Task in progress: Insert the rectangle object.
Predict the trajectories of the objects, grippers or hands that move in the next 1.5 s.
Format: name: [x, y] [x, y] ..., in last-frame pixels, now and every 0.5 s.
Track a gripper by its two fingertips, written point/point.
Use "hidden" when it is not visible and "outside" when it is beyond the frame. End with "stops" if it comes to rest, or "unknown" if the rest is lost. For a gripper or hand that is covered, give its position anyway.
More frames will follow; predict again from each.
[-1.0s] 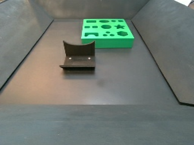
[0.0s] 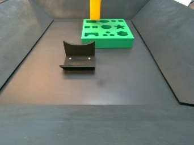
yellow rectangular peg: [95, 7] [91, 10] [92, 11] [92, 13]
robot gripper: [89, 2]/[102, 2] [85, 5]/[97, 5] [86, 7]/[98, 7] [85, 9]/[98, 9]

